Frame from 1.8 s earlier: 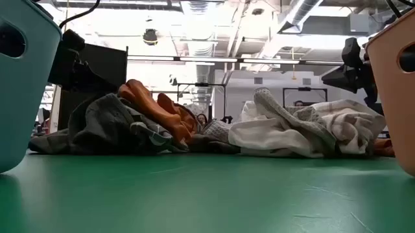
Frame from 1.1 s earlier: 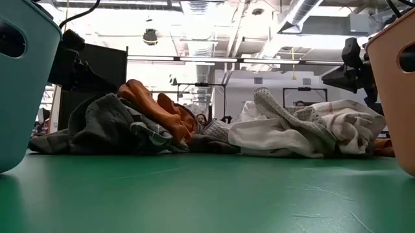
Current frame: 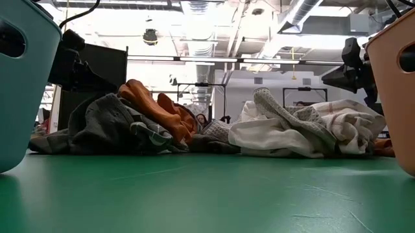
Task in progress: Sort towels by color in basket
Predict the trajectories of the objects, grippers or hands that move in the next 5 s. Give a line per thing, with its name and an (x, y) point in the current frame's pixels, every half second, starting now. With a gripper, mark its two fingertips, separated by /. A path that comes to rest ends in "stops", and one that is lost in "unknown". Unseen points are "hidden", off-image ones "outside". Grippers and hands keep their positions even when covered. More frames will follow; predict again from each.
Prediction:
robot's left gripper: (115, 86)/(115, 86) (115, 86)/(115, 86) (115, 86)/(115, 86) (115, 86)/(115, 86) (115, 86)/(115, 86) (114, 86)/(114, 86) (120, 62)/(120, 62) (121, 50)/(121, 50) (128, 48)/(131, 44) (144, 79)/(148, 75) (135, 95)/(135, 95)
robot's right gripper: (323, 81)/(325, 84) (323, 81)/(325, 84) (323, 81)/(325, 84) (323, 81)/(325, 84) (323, 81)/(325, 84) (323, 81)/(325, 84) (320, 77)/(321, 82) (319, 54)/(319, 60) (315, 43)/(316, 48) (303, 26)/(303, 31) (303, 18)/(304, 23)

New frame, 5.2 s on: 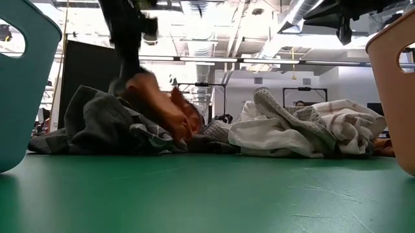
dark grey towel with white stripes: (144, 118) (131, 34) (79, 27) (94, 11) (44, 33) (9, 53) (6, 32) (4, 34) (25, 37) (83, 41) (58, 39)
orange towel: (167, 109) (206, 124) (199, 123) stops
robot's left gripper: (139, 66)/(139, 66) outside outside outside outside outside outside outside outside outside outside
robot's right gripper: (303, 18)/(304, 23) (305, 31)/(306, 35) (309, 43)/(311, 46) (311, 64)/(313, 67) (309, 71)/(312, 73) stops

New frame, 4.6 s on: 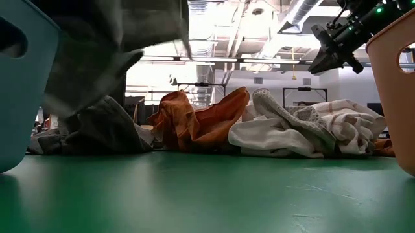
dark grey towel with white stripes: (94, 42) (49, 38) (23, 37) (23, 39) (16, 50) (14, 59) (14, 61) (14, 61) (14, 61) (14, 61) (8, 58)
robot's left gripper: outside outside outside outside outside outside outside outside/(6, 28) outside/(3, 67) outside outside
robot's right gripper: (308, 70)/(311, 72) (308, 70)/(311, 72) (308, 70)/(311, 72) (299, 63)/(301, 65) stops

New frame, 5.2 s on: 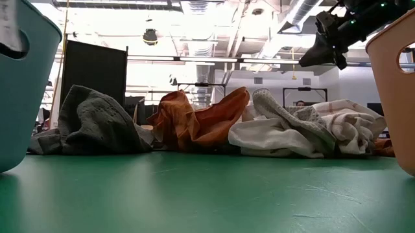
dark grey towel with white stripes: (8, 58) (4, 58) hidden (31, 91) (31, 91) (29, 77) (30, 82) hidden hidden (19, 94) (19, 94)
robot's left gripper: outside outside outside outside (11, 62)/(16, 47) (26, 56)/(26, 41) outside outside outside outside outside

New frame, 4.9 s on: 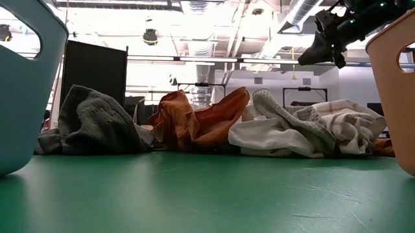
white towel with red stripes: (345, 126) (345, 126) (345, 126) (345, 126) (345, 126) (347, 130) (333, 91) (332, 54) (385, 29) (402, 39) hidden
robot's left gripper: outside outside outside (78, 38)/(82, 33) (89, 50)/(97, 43) (76, 39)/(82, 32) (80, 22)/(81, 13) (83, 23)/(83, 14) (88, 27)/(89, 19) (87, 28)/(88, 20) (84, 30)/(85, 23)
robot's right gripper: (298, 61)/(299, 63) (298, 62)/(299, 64) (294, 67)/(296, 70) (304, 75)/(302, 78) (309, 100)/(299, 105) (345, 143)/(336, 142) (324, 98)/(324, 98) outside outside outside outside

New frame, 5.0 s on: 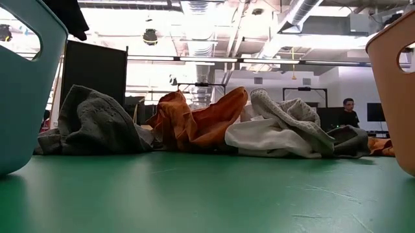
robot's left gripper: (84, 30)/(85, 23) (82, 29)/(83, 21) (76, 22)/(76, 12) (74, 21)/(74, 11) (74, 21)/(74, 11) (65, 24)/(64, 14) (63, 26)/(62, 17) (61, 25)/(59, 16) stops

